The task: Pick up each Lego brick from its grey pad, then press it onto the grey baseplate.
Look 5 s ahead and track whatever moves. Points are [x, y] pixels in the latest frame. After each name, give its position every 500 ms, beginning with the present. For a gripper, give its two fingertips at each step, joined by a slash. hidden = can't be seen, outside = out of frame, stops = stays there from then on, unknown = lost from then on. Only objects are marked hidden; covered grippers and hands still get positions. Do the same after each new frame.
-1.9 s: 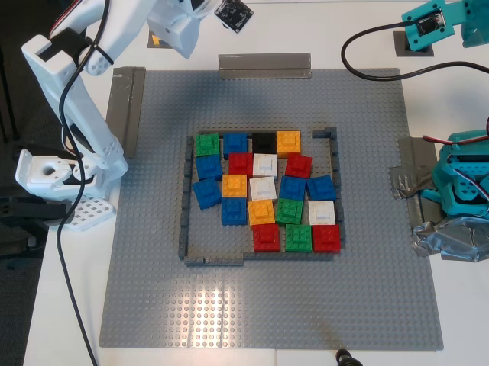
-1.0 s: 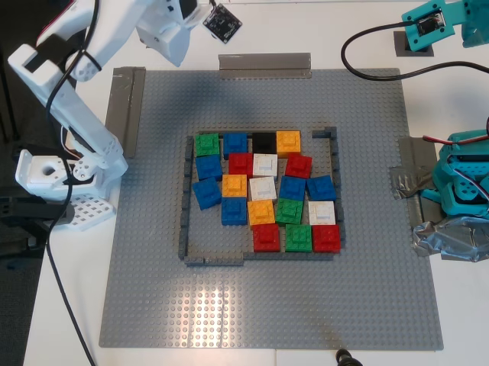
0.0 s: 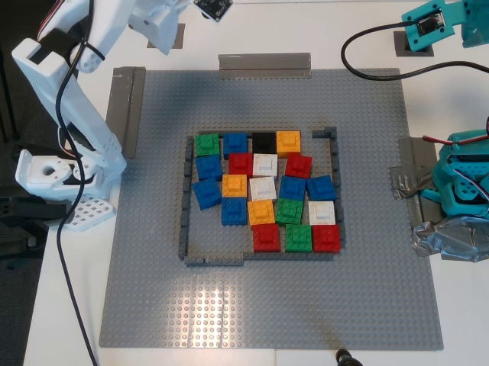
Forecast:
orange Lego brick: hidden hidden [163, 32] [163, 32] [163, 32] [163, 31] [163, 31] [163, 30] [166, 19] [177, 56] [185, 124]
black Lego brick: [417, 39] [417, 39] [417, 39] [417, 39] [417, 39] [417, 40] [417, 41] [417, 42] [393, 29] hidden hidden
left gripper: [164, 49]/[167, 45] [159, 36]/[170, 28] [155, 22]/[172, 11] [157, 27]/[173, 14] [160, 32]/[172, 19] [161, 32]/[171, 20] [161, 31]/[170, 20] [161, 29]/[168, 21] [162, 19]/[171, 9] [168, 57]/[178, 46] [177, 124]/[186, 113]
right gripper: [468, 42]/[471, 37] [454, 35]/[447, 24] [440, 28]/[423, 12] [430, 33]/[414, 15] [425, 42]/[411, 22] [424, 43]/[411, 26] [424, 43]/[412, 28] [423, 43]/[413, 31] [401, 27]/[389, 18] [375, 61]/[363, 54] [347, 103]/[334, 98]

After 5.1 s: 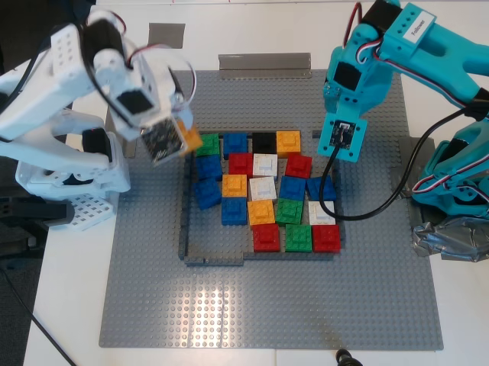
orange Lego brick: [186, 139] [197, 195] [216, 238] [227, 242] [235, 237] [237, 235] stops
left gripper: [179, 138]/[188, 127] [185, 193]/[201, 188] [203, 235]/[220, 233] [216, 238]/[232, 237] [226, 233]/[241, 232] [228, 230]/[243, 230] [229, 231]/[250, 230] [227, 227]/[252, 226] [203, 171]/[222, 167] [179, 115]/[192, 109] [164, 77]/[173, 70]
right gripper: [342, 111]/[329, 107] [327, 121]/[313, 118] [324, 127]/[310, 124] [323, 132]/[310, 129] [322, 136]/[309, 134] [323, 137]/[309, 135] [323, 141]/[309, 140] [323, 143]/[309, 141] stops

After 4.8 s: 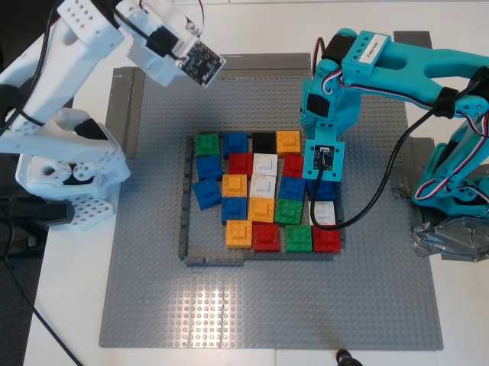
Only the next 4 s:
left gripper: [164, 82]/[173, 74] [164, 71]/[172, 65] [159, 60]/[168, 56] [157, 58]/[165, 53] [160, 55]/[167, 51] [162, 53]/[168, 49] [164, 51]/[169, 48] [166, 50]/[170, 46] [168, 50]/[172, 46]
right gripper: [324, 146]/[310, 144] [323, 145]/[310, 143] [323, 144]/[309, 143] [325, 143]/[309, 142] [328, 143]/[310, 142] [368, 104]/[355, 101] [408, 65]/[399, 59] [448, 25]/[443, 18] [462, 30]/[460, 23]

